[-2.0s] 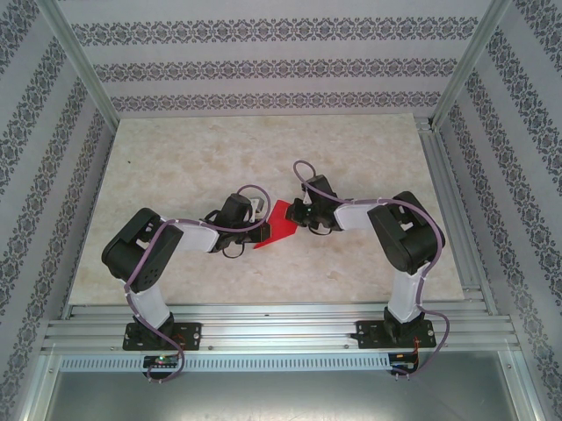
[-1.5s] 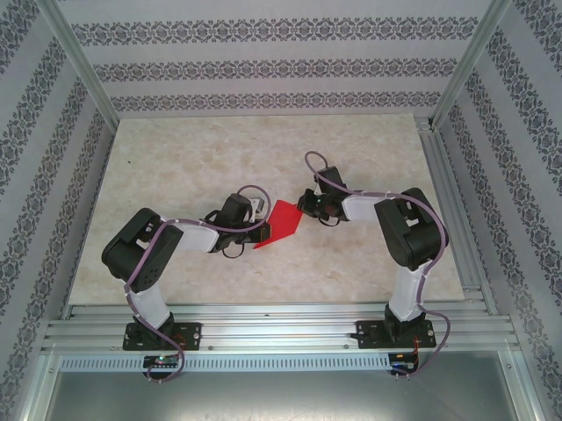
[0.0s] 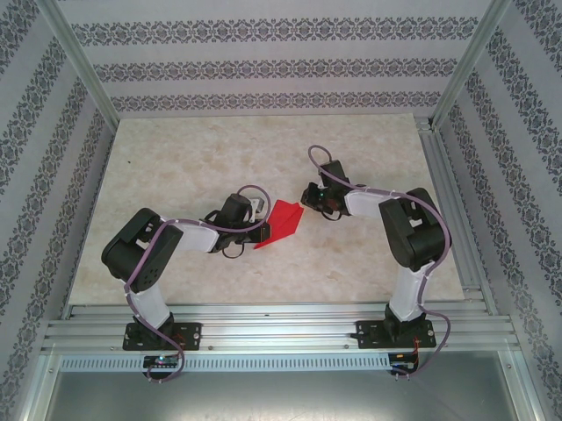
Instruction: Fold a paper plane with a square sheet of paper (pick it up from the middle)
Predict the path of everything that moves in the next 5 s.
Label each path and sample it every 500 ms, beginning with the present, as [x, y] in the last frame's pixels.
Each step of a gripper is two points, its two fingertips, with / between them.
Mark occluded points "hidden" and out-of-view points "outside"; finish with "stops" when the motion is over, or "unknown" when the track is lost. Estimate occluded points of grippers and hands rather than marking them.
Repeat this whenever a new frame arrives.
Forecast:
robot's left gripper: [269, 233]/[269, 233] [269, 233]/[269, 233] [268, 234]/[270, 234] [269, 234]/[275, 233] [268, 238]/[273, 238] [265, 238]/[268, 238] [264, 241]/[266, 241] [257, 245]/[258, 245] [258, 243]/[260, 243] [257, 246]/[258, 246] [253, 249]/[254, 249]
robot's right gripper: [303, 200]/[304, 201] [276, 215]/[278, 216] [275, 219]/[276, 220] stops

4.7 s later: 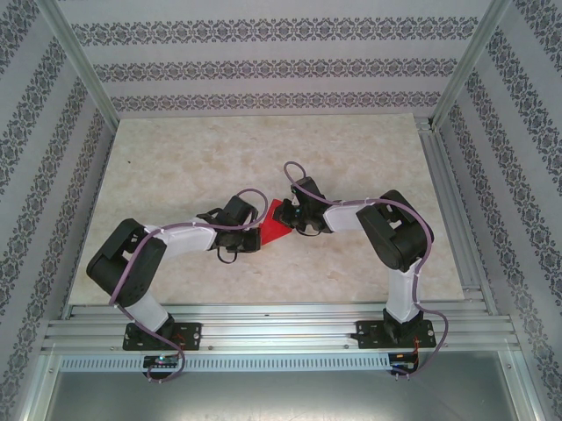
robot's right gripper: [274, 219]/[275, 219] [274, 219]/[275, 219] [274, 218]/[275, 219] [274, 218]/[275, 219] [274, 218]/[275, 219] [268, 226]/[270, 227] [263, 236]/[264, 236] [263, 234]/[264, 235] [271, 224]/[272, 224] [291, 205]/[293, 206] [301, 194]/[311, 199]

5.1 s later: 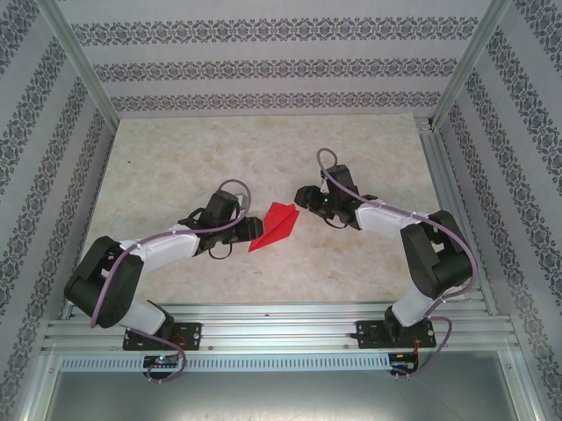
red folded paper: [276, 225] [274, 227] [272, 228] [270, 218] [270, 199] [267, 192] [261, 192] [255, 190] hidden [234, 214] [235, 215]
robot's left gripper: [250, 232]/[261, 230] [243, 232]/[257, 229] [242, 230]/[256, 226] [233, 232]/[250, 224] [242, 219]/[257, 212] [251, 206]/[259, 202] [257, 200]/[259, 199] [256, 198]/[257, 197] [229, 201]/[230, 201] [223, 212]/[225, 213] [239, 221]/[255, 226]
robot's right gripper: [296, 199]/[307, 204] [277, 216]/[287, 223] [272, 212]/[281, 218] [270, 209]/[270, 209] [273, 179]/[273, 179] [264, 178]/[264, 178] [263, 178]/[263, 179] [276, 174]/[281, 182] [314, 188]/[332, 196] [321, 195]/[339, 204] [320, 201]/[338, 209]

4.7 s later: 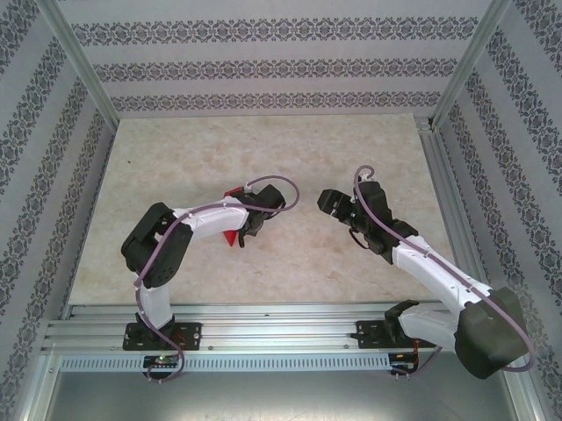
red folded paper: [234, 214] [236, 215] [238, 216] [240, 218] [246, 221] [262, 226] stops
robot's left gripper: [230, 219]/[238, 222] [231, 213]/[253, 214] [187, 225]/[212, 214] [185, 227]/[209, 213] [194, 226]/[216, 213] [221, 237]/[243, 228] [232, 239]/[251, 231] [233, 240]/[250, 232] [234, 240]/[251, 233] [241, 242]/[258, 235] [253, 238]/[263, 233]
robot's right gripper: [322, 197]/[340, 206] [304, 206]/[322, 212] [229, 224]/[239, 223] [233, 230]/[242, 229] [248, 235]/[256, 234] [265, 243]/[274, 241] [266, 232]/[271, 231] [266, 228]/[270, 228] [267, 233]/[271, 232] [273, 233]/[277, 233] [272, 232]/[277, 233]

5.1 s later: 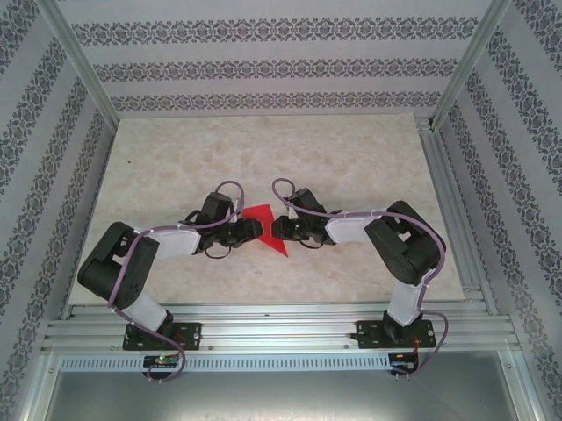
robot's left gripper: [254, 238]/[263, 233] [258, 236]/[259, 236] [261, 232]/[261, 231] [261, 231]/[261, 231] [261, 231]/[261, 230] [257, 231]/[263, 227] [245, 224]/[260, 215] [247, 228]/[260, 222] [255, 231]/[265, 227] [261, 227]/[269, 224] [263, 226]/[270, 223]
robot's right gripper: [272, 232]/[277, 233] [275, 224]/[288, 223] [272, 239]/[287, 228] [268, 249]/[278, 237] [267, 241]/[274, 233] [269, 236]/[269, 235] [274, 231]/[274, 231] stops

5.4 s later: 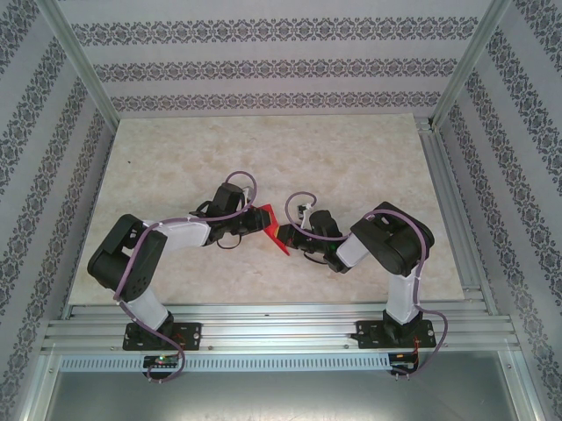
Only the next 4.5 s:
robot's right gripper: [275, 233]/[275, 233] [274, 233]/[274, 233] [272, 233]/[273, 233] [270, 234]/[272, 234] [270, 234]/[272, 234] [270, 234]/[272, 234] [271, 234]/[275, 235] [275, 240]/[277, 240] [276, 243]/[277, 243] [277, 245]/[279, 245]

